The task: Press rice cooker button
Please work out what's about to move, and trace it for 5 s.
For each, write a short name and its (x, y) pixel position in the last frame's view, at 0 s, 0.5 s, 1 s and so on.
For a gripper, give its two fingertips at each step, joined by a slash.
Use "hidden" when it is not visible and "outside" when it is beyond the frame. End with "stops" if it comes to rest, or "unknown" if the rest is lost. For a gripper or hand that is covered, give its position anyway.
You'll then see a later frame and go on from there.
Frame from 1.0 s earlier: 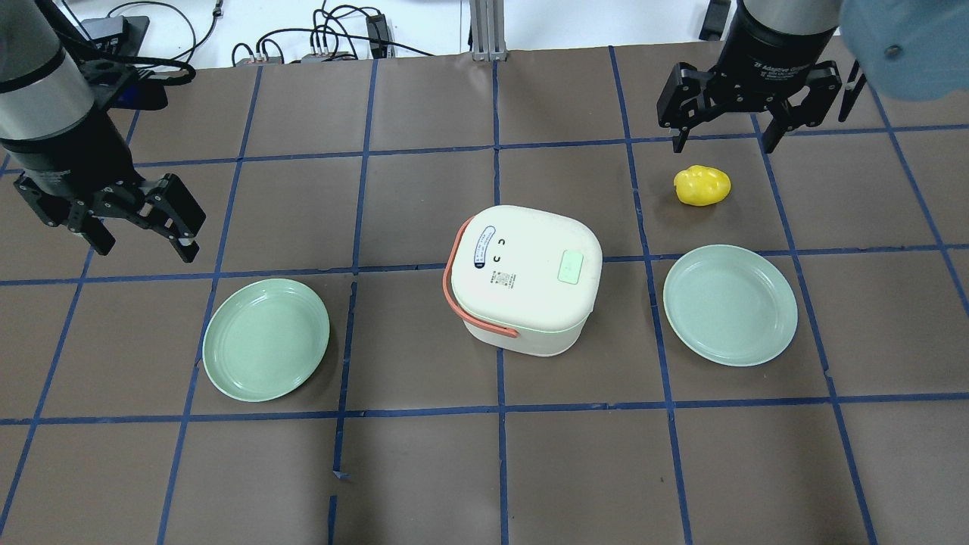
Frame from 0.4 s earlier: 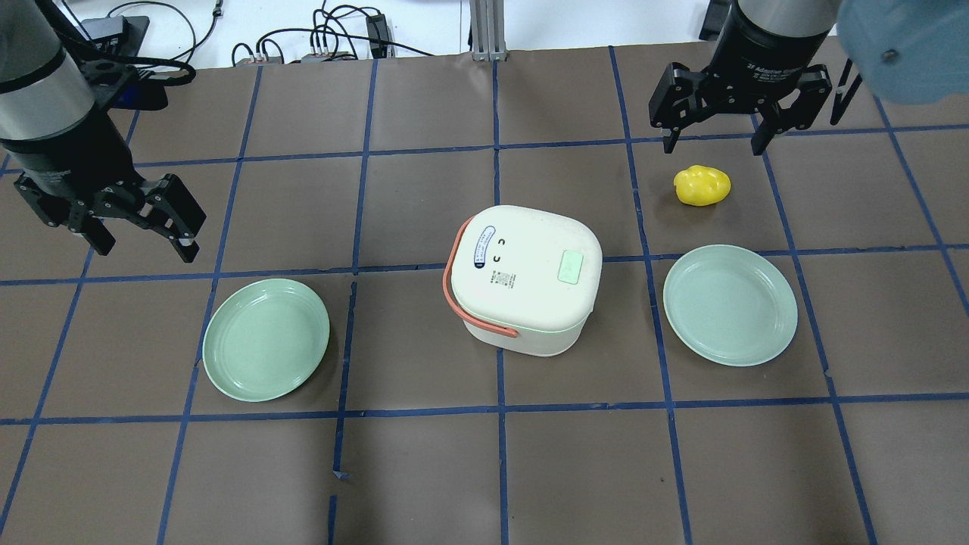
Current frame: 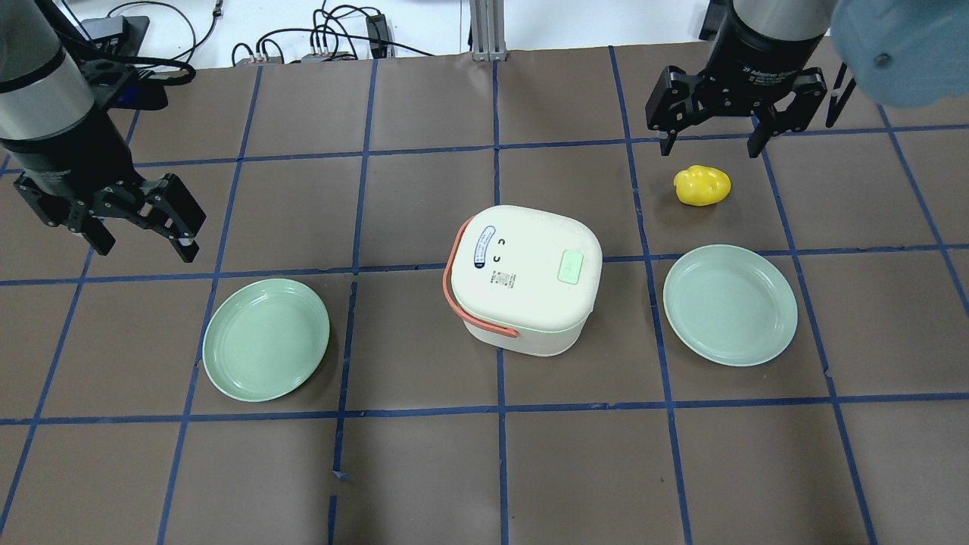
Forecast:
robot's right gripper: (667, 148)/(748, 150) (592, 165)/(670, 175) (558, 206)/(625, 216) (581, 231)/(587, 232) (586, 249)/(586, 249) (584, 260)/(584, 260) (582, 258)/(582, 258) (581, 261)/(581, 261) stops

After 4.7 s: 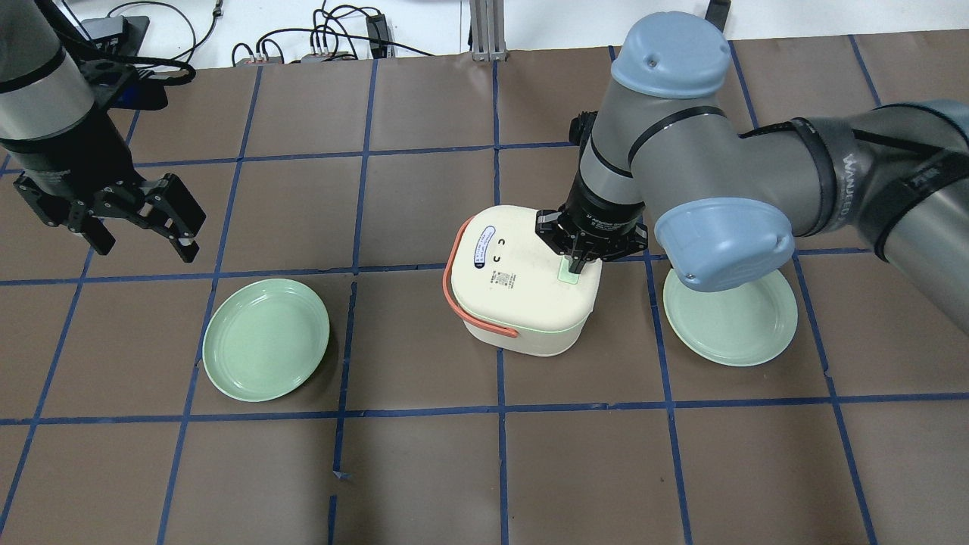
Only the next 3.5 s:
white rice cooker lid: (527, 266) (527, 266) (527, 266) (527, 266) (498, 244) (465, 219) stops
robot's right gripper: (576, 264)/(576, 264) (576, 265)/(576, 265) (576, 266)/(576, 266) (576, 265)/(576, 265) (575, 222)/(597, 226) (594, 152)/(668, 161) (632, 144)/(712, 151) (637, 149)/(716, 155)

